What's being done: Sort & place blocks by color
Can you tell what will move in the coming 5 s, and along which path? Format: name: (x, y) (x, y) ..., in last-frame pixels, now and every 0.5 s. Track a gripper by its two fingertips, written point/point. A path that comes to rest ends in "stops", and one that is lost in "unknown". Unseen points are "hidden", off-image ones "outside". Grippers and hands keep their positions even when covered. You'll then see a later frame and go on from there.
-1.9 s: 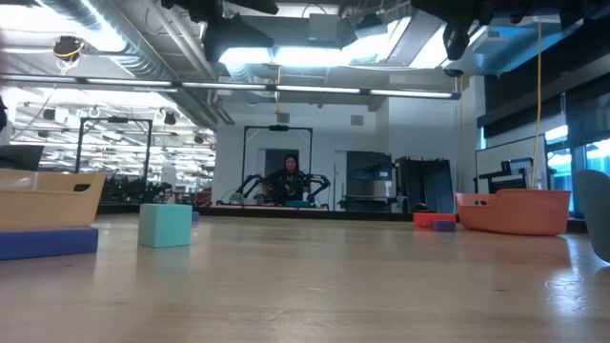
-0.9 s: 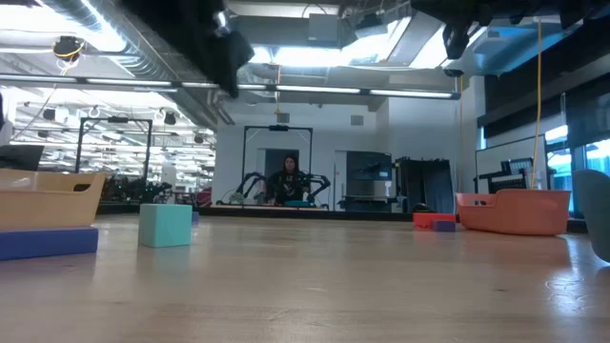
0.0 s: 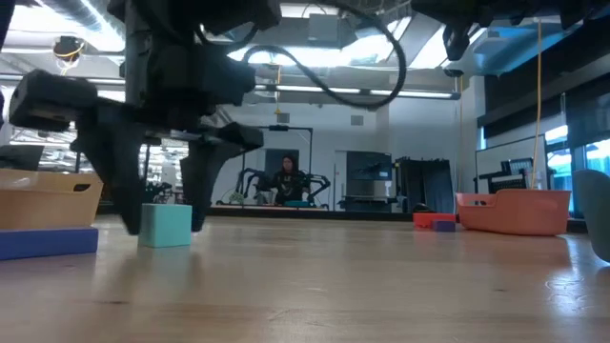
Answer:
teal cube: (165, 225) (169, 225) (216, 139) (238, 67) (227, 30) (196, 39) (118, 91) (39, 144) (17, 180) (33, 179) (37, 172)
robot's left gripper: (196, 229)/(142, 233) (194, 236)/(151, 240) (201, 197)/(183, 196) (257, 55)/(258, 45) (239, 28)/(240, 12) (240, 22)/(239, 5) (141, 68)/(134, 53) (21, 158)/outside (15, 192)/outside (29, 193)/outside (38, 182)/(8, 181)

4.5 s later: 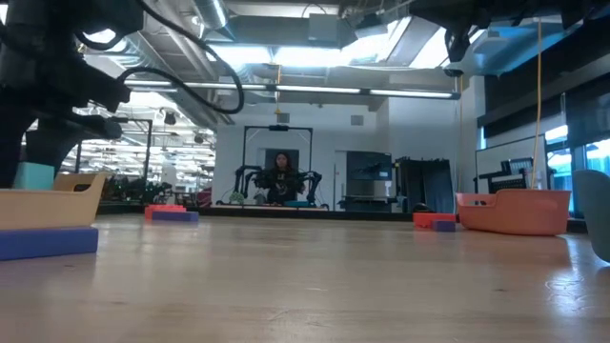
robot's left gripper: (29, 193)/outside (38, 182)/(8, 181) (39, 192)/(1, 191) (52, 156)/(7, 147) outside outside outside (227, 76)/(233, 66) (174, 179)/(166, 176) (181, 206)/(166, 207) (184, 218)/(169, 219)

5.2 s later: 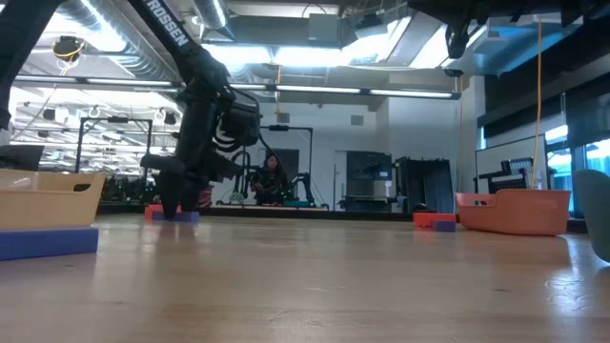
flat purple block: (175, 216) (173, 217) (214, 143) (254, 70) (287, 10) (288, 8) (288, 8) hidden hidden hidden hidden
robot's left gripper: (184, 219)/(169, 219) (178, 217)/(173, 218) (238, 155)/(239, 153) (290, 36)/(293, 27) (288, 9)/outside (288, 6)/outside (288, 5)/outside outside outside outside outside
robot's right gripper: (409, 2)/(408, 4) (408, 2)/(408, 4) (408, 2)/(408, 4) (408, 2)/(408, 4) (408, 3)/(407, 5) (403, 11)/(403, 13) (403, 11)/(403, 13) (403, 11)/(403, 13) (403, 11)/(403, 13) (402, 12)/(402, 16) outside/(370, 20)

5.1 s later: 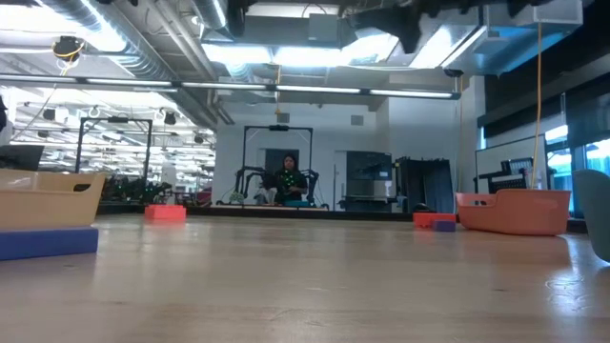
flat purple block: hidden hidden hidden hidden hidden (444, 38) (467, 95) (492, 165) (501, 199) hidden hidden
robot's left gripper: outside outside outside (325, 7)/outside (279, 17)/outside outside outside stops
robot's right gripper: outside/(358, 18) outside/(322, 16) outside/(322, 15) outside/(323, 13) (402, 41)/(400, 51) (429, 7)/(427, 20) (439, 65)/(444, 74) (503, 183)/(513, 185) (499, 212)/(516, 214) (489, 180)/(503, 182) (399, 16)/(399, 37)

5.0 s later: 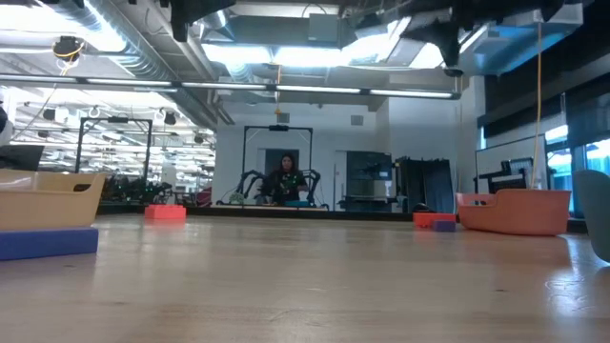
robot's right gripper: (399, 16)/(399, 37) outside/(394, 14) outside/(394, 12) outside/(393, 15) (398, 84)/(404, 98) (425, 188)/(426, 188) (426, 210)/(427, 206) (420, 209)/(421, 208) (420, 208)/(422, 208) (394, 181)/(399, 182) (393, 180)/(400, 183)

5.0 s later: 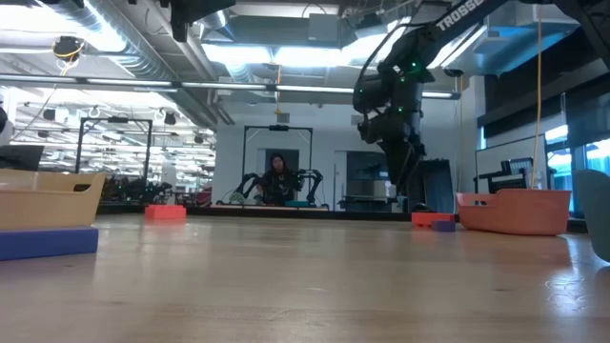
robot's right gripper: (393, 180)/(400, 183) (405, 198)/(414, 201) (412, 204)/(421, 207) (419, 208)/(427, 208) (416, 212)/(424, 211) (414, 212)/(422, 212) (412, 211)/(421, 211) (426, 206)/(433, 206) (416, 207)/(424, 208) (423, 217)/(432, 217) (425, 218)/(426, 218)

